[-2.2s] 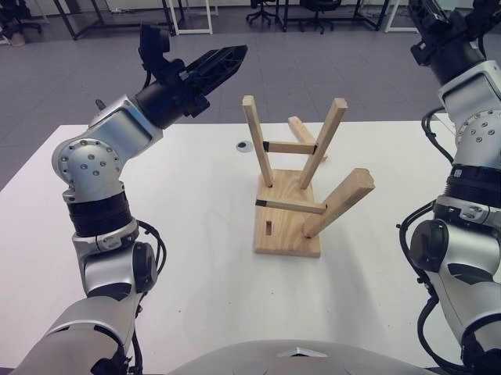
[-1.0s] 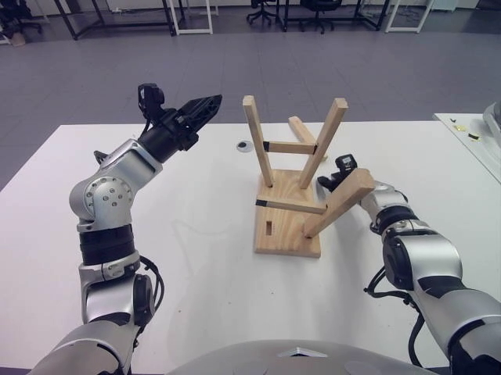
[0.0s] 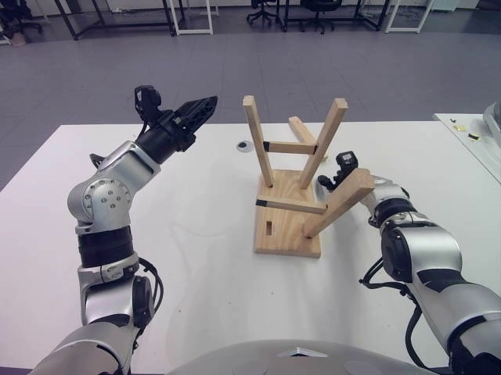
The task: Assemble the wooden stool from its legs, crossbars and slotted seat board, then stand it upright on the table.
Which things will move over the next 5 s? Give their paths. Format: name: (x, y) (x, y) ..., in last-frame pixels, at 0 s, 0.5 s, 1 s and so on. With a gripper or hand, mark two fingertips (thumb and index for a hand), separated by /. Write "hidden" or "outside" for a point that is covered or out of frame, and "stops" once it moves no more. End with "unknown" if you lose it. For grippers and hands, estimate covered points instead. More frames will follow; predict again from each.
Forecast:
wooden leg with black-taped end: (307, 139) (307, 139) (307, 139) (333, 174) (348, 192) (345, 162) (334, 86) (323, 11) (225, 5) (255, 17) hidden
short wooden crossbar: (292, 205) (292, 205) (292, 205) (292, 205) (292, 205) (292, 205) (292, 205) (292, 205) (295, 205) (303, 209) (303, 209)
left gripper: (214, 97)/(217, 98) (198, 94)/(201, 95) (173, 101)/(189, 101) (170, 105)/(188, 105) (171, 106)/(189, 106) (192, 89)/(212, 90) (242, 46)/(268, 51) (292, 4)/(323, 12) (210, 9)/(241, 14) (194, 14)/(224, 15) (193, 16)/(222, 16)
right gripper: (318, 178)/(337, 172) (322, 177)/(344, 170) (323, 176)/(346, 170) (322, 176)/(346, 170) (327, 177)/(347, 171) (333, 178)/(349, 172) outside outside outside outside outside
human hand: outside outside (416, 61)/(403, 76) (400, 77)/(383, 89) outside outside outside outside outside outside outside

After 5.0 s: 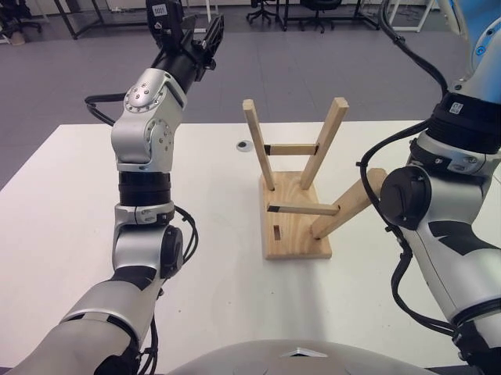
short wooden crossbar: (303, 209) (303, 209) (303, 209) (304, 210) (310, 220) (308, 220) (308, 220) (308, 220) (308, 220) (289, 194) (275, 193)
left gripper: (193, 16)/(222, 16) outside outside outside outside (200, 110)/(215, 112) (263, 198)/(267, 217) (292, 219)/(296, 238) (287, 227)/(289, 234) (263, 203)/(265, 208) (248, 200)/(250, 206)
right gripper: outside outside outside outside outside (434, 3)/(448, 4) (446, 19)/(465, 21) (440, 23)/(459, 27) (438, 22)/(458, 27) (421, 5)/(439, 8) (360, 45)/(379, 45)

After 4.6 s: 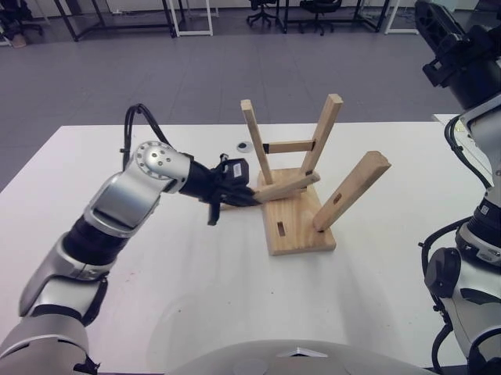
short wooden crossbar: (285, 188) (272, 194) (278, 128) (274, 102) (271, 151) (291, 181) (303, 191) (306, 191) (308, 191) (331, 156) (346, 142)
left gripper: (258, 198)/(261, 203) (246, 201)/(247, 206) (252, 138)/(254, 141) (255, 95)/(254, 103) (246, 143)/(245, 150) (266, 177)/(265, 182) (280, 185)/(278, 189) (284, 183)/(282, 189) (288, 182)/(286, 188) (299, 152)/(298, 158) (306, 144)/(306, 150)
right gripper: (417, 2)/(435, 4) (345, 55)/(365, 55) (281, 80)/(296, 81) (283, 84)/(296, 84) (348, 52)/(363, 54) (384, 59)/(398, 60) (376, 70)/(390, 71) (363, 88)/(376, 89) (350, 107)/(361, 107) (347, 110)/(358, 111) (347, 110)/(358, 111)

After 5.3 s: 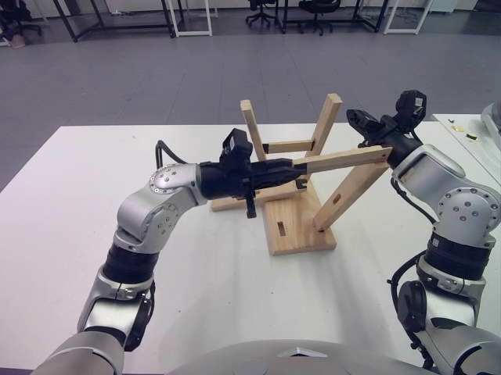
short wooden crossbar: (341, 159) (305, 128) (305, 153) (305, 178) (305, 194) (305, 198) (305, 202) (308, 202) (308, 201) stops
left gripper: (306, 166)/(305, 171) (269, 142)/(270, 148) (272, 162)/(272, 168) (274, 182)/(274, 188) (276, 196)/(275, 201) (276, 199)/(276, 204) (277, 202)/(276, 206) (281, 201)/(280, 205) (284, 200)/(283, 205) (286, 202)/(285, 207) (290, 200)/(289, 205)

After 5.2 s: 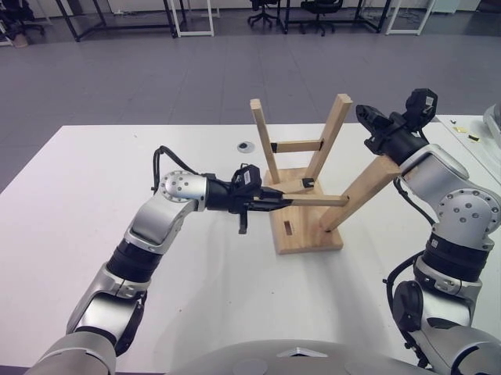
wooden leg with black-taped end: (266, 193) (263, 196) (261, 198) (261, 198) (261, 198) (261, 198) (257, 195) (260, 158) (267, 65) (262, 5) hidden
short wooden crossbar: (313, 201) (310, 206) (306, 212) (306, 212) (306, 212) (306, 212) (299, 207) stops
partly assembled wooden stool: (315, 188) (314, 193) (312, 198) (312, 198) (312, 198) (312, 198) (306, 195) stops
left gripper: (292, 199)/(291, 204) (302, 199)/(303, 209) (312, 198)/(314, 213) (276, 126)/(283, 149) (238, 184)/(241, 202) (241, 191)/(243, 208) (230, 195)/(233, 210) (223, 163)/(228, 182) (214, 76)/(223, 106) (225, 12)/(240, 47) outside
right gripper: (357, 106)/(369, 107) (350, 108)/(362, 109) (344, 109)/(355, 110) (344, 113)/(355, 113) (344, 114)/(355, 114) (341, 116)/(352, 116) (341, 115)/(352, 116) (345, 103)/(357, 104) (365, 56)/(379, 59) outside outside

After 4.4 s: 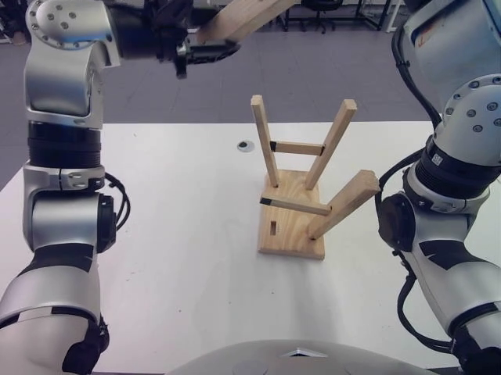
wooden leg with black-taped end: (262, 5) hidden hidden hidden hidden hidden (352, 2) (352, 2) (343, 5) (336, 6) (335, 6)
right gripper: outside outside outside outside (344, 0)/(372, 0) (342, 0)/(368, 0) (340, 0)/(365, 0) (336, 1)/(362, 0) (321, 10)/(351, 3) (314, 20)/(347, 10) (314, 22)/(348, 12)

